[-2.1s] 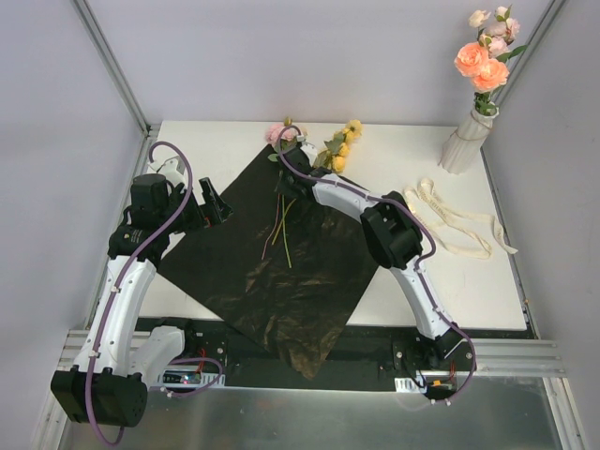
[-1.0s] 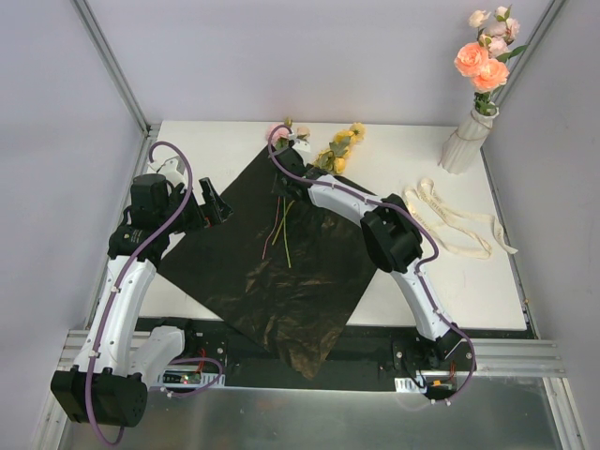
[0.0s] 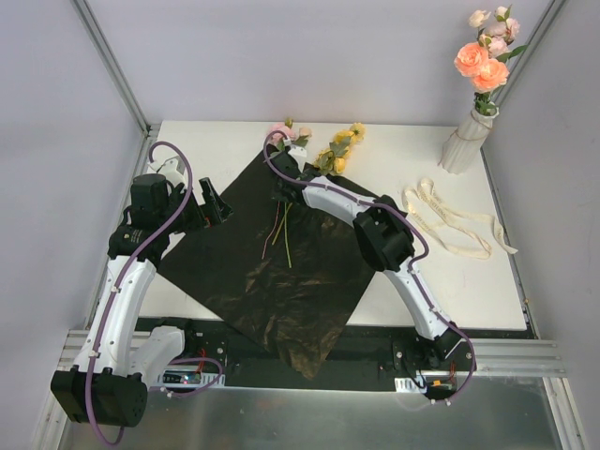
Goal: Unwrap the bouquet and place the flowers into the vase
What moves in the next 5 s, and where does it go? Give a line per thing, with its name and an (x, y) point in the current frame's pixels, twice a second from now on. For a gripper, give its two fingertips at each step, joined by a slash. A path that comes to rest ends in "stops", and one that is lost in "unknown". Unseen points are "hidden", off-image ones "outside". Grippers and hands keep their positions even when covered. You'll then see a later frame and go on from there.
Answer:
cream rosebud stem: (284, 182) (282, 177) (286, 128) (335, 83) (433, 53) (516, 42) (551, 42) (544, 42) (533, 47) (525, 57) (517, 67)
robot's right gripper: (279, 194)/(282, 195) (279, 187)/(279, 187) (277, 146)/(277, 146) (319, 106)/(319, 106) (437, 70)/(437, 70) (527, 46)/(527, 46) (571, 24)/(571, 24) (550, 34)/(550, 34) (533, 47)/(533, 47) (512, 71)/(522, 73) (509, 81)/(528, 89)

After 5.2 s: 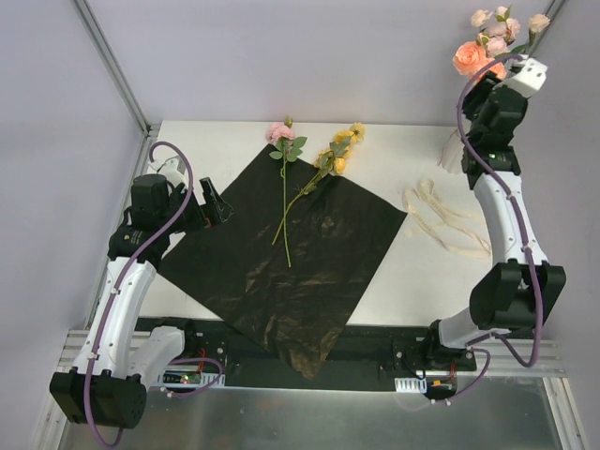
pink rose stem: (285, 172) (285, 172) (285, 172) (285, 172) (285, 172) (283, 171) (278, 151) (272, 103) (349, 50) (446, 51) (505, 48)
robot's right gripper: (476, 88)/(493, 97) (365, 162)/(375, 166) (301, 181)/(312, 184) (282, 180)/(293, 182) (284, 190)/(291, 191) (285, 192)/(286, 192) (273, 168)/(274, 168) (273, 143)/(275, 143) (345, 76)/(346, 75) (452, 43)/(454, 43) (523, 41)/(525, 41)

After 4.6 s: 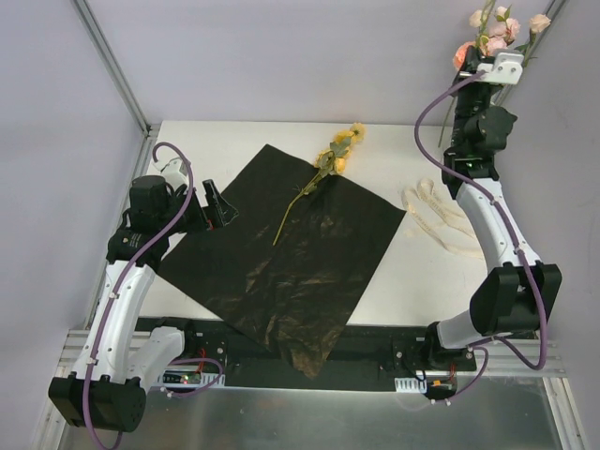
pink rose stem: (472, 52) (512, 46) (541, 41) (537, 43) (527, 48) (522, 53) (522, 61) (526, 79) (509, 85) stops
robot's left gripper: (207, 215)/(236, 210) (206, 214)/(236, 210) (202, 213)/(232, 208) (198, 212)/(229, 207) (195, 212)/(227, 207) (196, 212)/(228, 207) (197, 212)/(228, 207) (200, 212)/(231, 208) (215, 208)/(242, 203) (260, 187)/(285, 189) (281, 205)/(289, 206)
robot's right gripper: (473, 46)/(475, 46) (542, 34)/(545, 35) (571, 11)/(573, 11) (545, 17)/(547, 18) (537, 22)/(539, 23) (514, 58)/(520, 59) (513, 71)/(533, 78) (508, 94)/(525, 105) (457, 139)/(466, 152) (400, 190)/(411, 199) (395, 199)/(405, 206)

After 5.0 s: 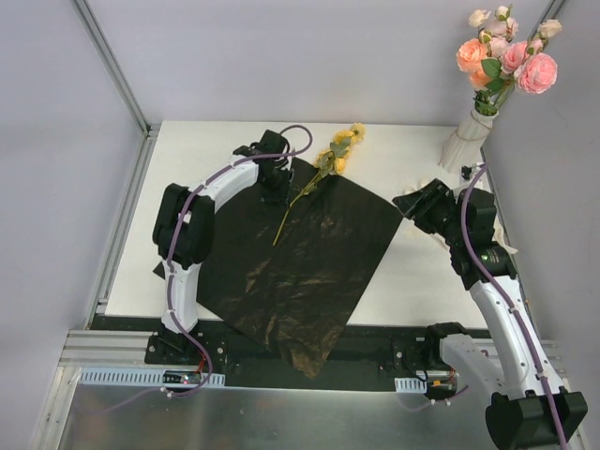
yellow flower stem: (323, 172) (326, 172) (328, 172) (329, 160) (338, 161) (345, 167) (362, 155) (415, 124) (497, 111) (553, 107) (557, 91)
robot's left gripper: (282, 206)/(289, 207) (287, 212)/(296, 213) (295, 215)/(296, 216) (298, 200)/(299, 200) (306, 219)/(307, 219) (306, 224)/(307, 224) (303, 229)/(311, 230) (278, 214)/(305, 226) (229, 207)/(261, 224) (224, 209)/(258, 225) (223, 211)/(257, 227)
robot's right gripper: (395, 199)/(406, 207) (400, 203)/(411, 209) (402, 201)/(413, 208) (380, 200)/(388, 212) (338, 193)/(346, 205) (316, 183)/(324, 193) (325, 187)/(326, 187) (373, 159)/(373, 159) (459, 152)/(459, 152) (541, 116)/(542, 116) (564, 69)/(565, 69)

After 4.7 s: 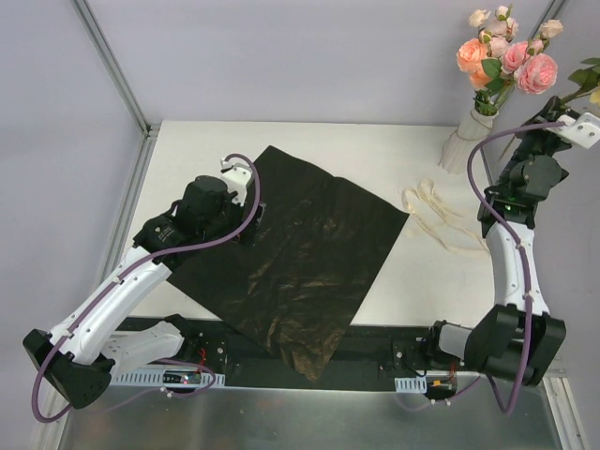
cream rosebud stem: (517, 76) (514, 74) (511, 72) (509, 72) (515, 79) (526, 88) hidden hidden hidden hidden hidden
pink rose stem: (509, 86) (506, 79) (503, 76) (494, 79) (488, 77) stops
yellow flower stem: (560, 103) (554, 80) (548, 67) (542, 67) (537, 71) (534, 78) (536, 85) (538, 89) stops
robot's left gripper: (224, 211)/(257, 227) (219, 210)/(253, 225) (214, 207)/(249, 223) (213, 207)/(248, 222) (213, 206)/(248, 222) (212, 206)/(247, 221) (213, 207)/(248, 222) (213, 207)/(248, 223) (217, 207)/(252, 222) (222, 207)/(256, 216) (227, 212)/(260, 219)
robot's right gripper: (558, 97)/(558, 97) (575, 49)/(575, 49) (544, 61)/(544, 62) (520, 75)/(521, 75) (500, 97)/(500, 97) (488, 108)/(498, 111) (492, 111)/(511, 121) (519, 94)/(538, 109) (486, 98)/(507, 116) (382, 175)/(406, 193) (389, 206)/(411, 224)

